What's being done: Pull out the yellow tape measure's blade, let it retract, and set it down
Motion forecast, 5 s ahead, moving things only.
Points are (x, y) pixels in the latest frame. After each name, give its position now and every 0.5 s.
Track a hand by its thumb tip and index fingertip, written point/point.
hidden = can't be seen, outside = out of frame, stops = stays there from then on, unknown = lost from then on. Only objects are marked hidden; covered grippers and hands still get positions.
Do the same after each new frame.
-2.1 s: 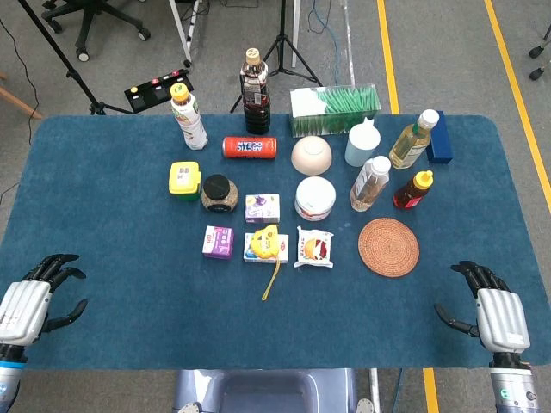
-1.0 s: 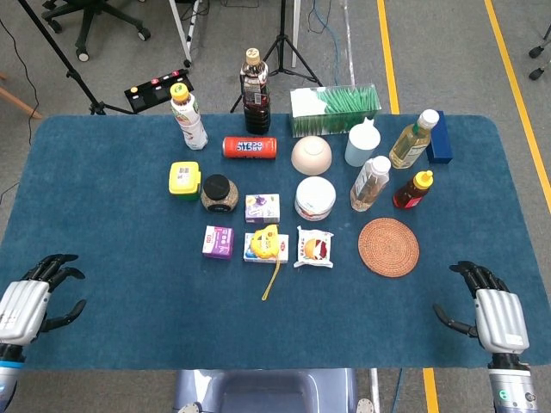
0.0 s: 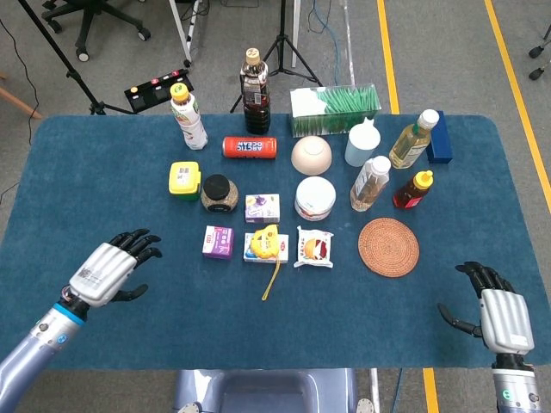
left robot hand: (146, 286)/(161, 256) (205, 293)/(233, 257) (235, 288)/(265, 255) (263, 287)/(294, 255) (280, 287)/(310, 255) (282, 282)/(311, 250) (276, 277)/(303, 244) (265, 276)/(292, 242) (255, 276)/(281, 242) (245, 278)/(271, 243) (239, 285)/(265, 250)
right robot hand: (438, 305)/(455, 268) (442, 306)/(458, 268) (445, 306)/(463, 269) (455, 307)/(476, 271) (459, 307)/(481, 272) (460, 308)/(483, 273) (459, 308)/(482, 272) (456, 308)/(477, 272) (453, 309)/(473, 273) stops

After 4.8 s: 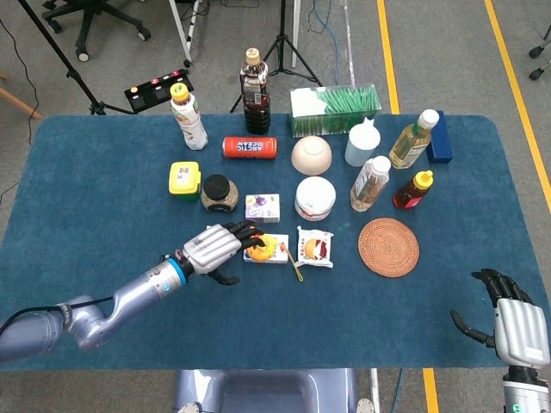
left robot hand: (238, 280)/(264, 245) (240, 293)/(266, 257) (246, 300)/(273, 266) (261, 300)/(289, 266) (241, 293)/(268, 257) (183, 271)/(202, 236) (153, 255)/(168, 218) (149, 251)/(164, 215) stops
right robot hand: (451, 311)/(472, 274) (452, 311)/(472, 275) (454, 311)/(474, 275) (458, 312)/(478, 276) (451, 309)/(469, 272) (415, 298)/(426, 258) (355, 295)/(355, 247) (313, 281)/(310, 234) (288, 273)/(281, 227) (273, 271)/(266, 227) (269, 269)/(263, 229)

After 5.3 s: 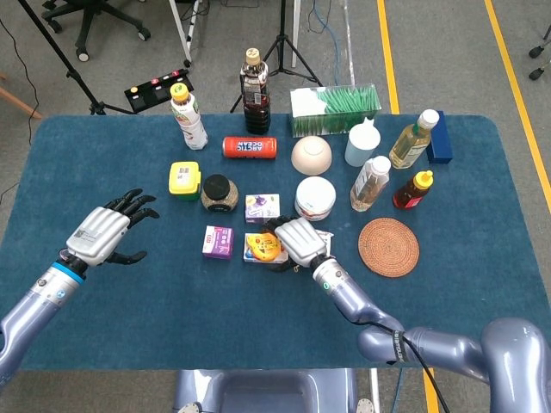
yellow tape measure: (265, 246) (266, 246) (270, 244) (278, 246) (286, 257) (293, 258) (301, 256) (297, 257) stops
left robot hand: (146, 252)/(158, 217) (143, 253)/(156, 218) (149, 255)/(161, 222) (171, 260)/(185, 230) (211, 268)/(227, 239) (235, 269)/(252, 243) (242, 267)/(260, 243) (251, 264)/(270, 239) (263, 261)/(279, 237) (267, 260)/(281, 239) (267, 258)/(275, 246)
right robot hand: (269, 267)/(263, 231) (266, 263)/(266, 231) (269, 261)/(270, 228) (278, 264)/(278, 229) (286, 277)/(285, 240) (293, 278)/(293, 241) (300, 275)/(301, 239) (297, 277)/(297, 240) stops

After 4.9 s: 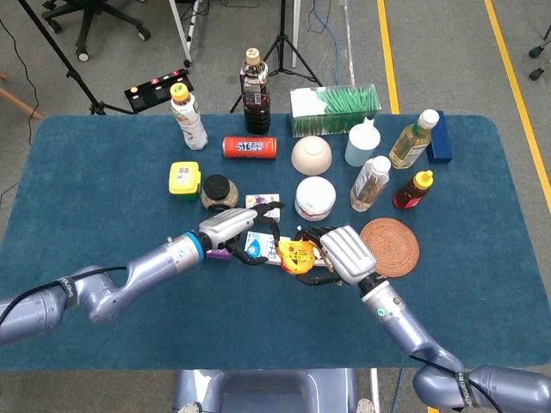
yellow tape measure: (296, 256) (297, 256) (298, 256) (301, 255) (304, 255) (307, 256) (312, 255) (324, 255) (338, 253) (346, 250) (345, 251)
left robot hand: (267, 259)/(277, 244) (268, 256)/(274, 247) (268, 250)/(269, 244) (262, 244)/(260, 240) (253, 240)/(251, 235) (222, 231)/(219, 227) (184, 222)/(182, 218) (145, 212)/(142, 208) (114, 203)/(111, 200) (100, 198)/(96, 194) (100, 198)/(96, 194)
right robot hand: (295, 275)/(295, 239) (297, 275)/(296, 239) (298, 275)/(298, 238) (300, 274)/(301, 237) (303, 274)/(304, 237) (307, 274)/(308, 238) (312, 274)/(313, 238) (324, 274)/(325, 238) (337, 272)/(340, 237) (346, 270)/(350, 235) (345, 271)/(349, 235)

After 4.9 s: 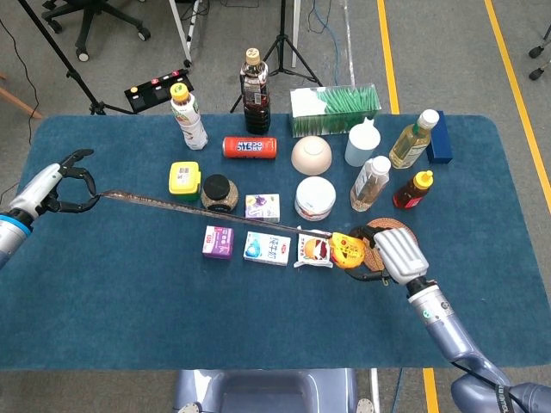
yellow tape measure: (347, 250) (336, 254) (318, 254) (309, 252) (308, 250) (314, 248) (331, 244) (328, 246) (335, 248) (345, 253) (345, 253)
left robot hand: (97, 197)/(94, 194) (114, 203)/(111, 199) (150, 215)/(148, 212) (188, 228)/(186, 223) (212, 236)/(207, 218) (203, 233)/(198, 181) (168, 228)/(173, 171) (136, 235)/(137, 178) (126, 239)/(126, 183) (109, 237)/(109, 188) (74, 251)/(72, 227)
right robot hand: (346, 270)/(350, 235) (336, 273)/(337, 237) (319, 274)/(320, 238) (310, 272)/(311, 235) (309, 271)/(310, 234) (315, 268)/(316, 232) (332, 262)/(335, 228) (328, 263)/(330, 229) (331, 263)/(330, 213) (348, 253)/(355, 213) (400, 249)/(414, 228)

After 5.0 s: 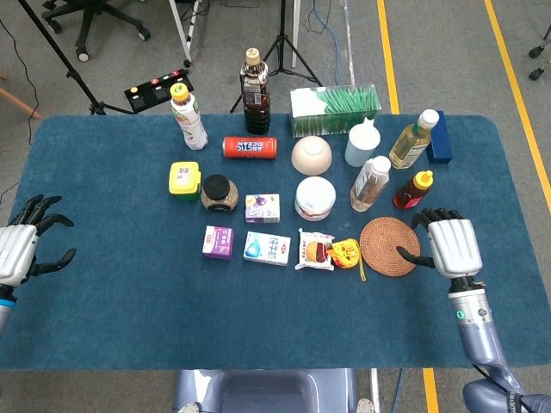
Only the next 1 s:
left robot hand: (75, 250)/(73, 225) (66, 269)/(63, 244) (64, 279)/(60, 254)
right robot hand: (398, 248)/(412, 226) (424, 266)/(441, 247) (439, 275)/(457, 257)

